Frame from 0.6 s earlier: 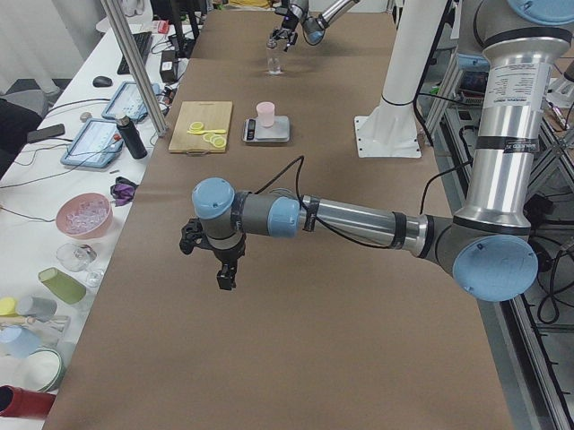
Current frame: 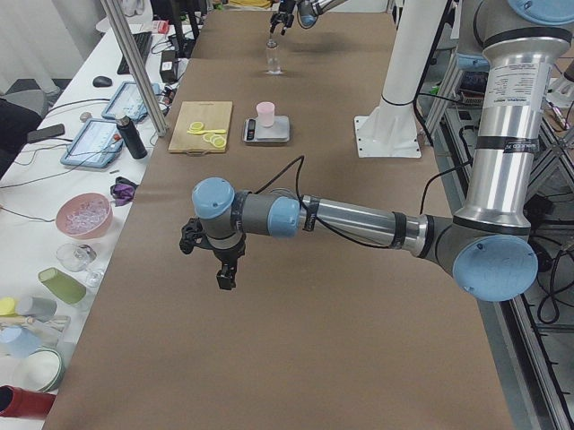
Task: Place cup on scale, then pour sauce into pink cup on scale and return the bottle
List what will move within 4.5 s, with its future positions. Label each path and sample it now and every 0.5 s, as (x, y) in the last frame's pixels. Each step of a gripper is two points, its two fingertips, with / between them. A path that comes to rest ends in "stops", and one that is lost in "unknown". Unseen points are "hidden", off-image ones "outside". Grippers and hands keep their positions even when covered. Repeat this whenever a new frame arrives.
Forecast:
robot's right gripper: (283, 36)/(273, 33) (274, 20)/(268, 18) (265, 9)/(263, 7) (258, 6)/(259, 2) outside outside outside outside outside outside

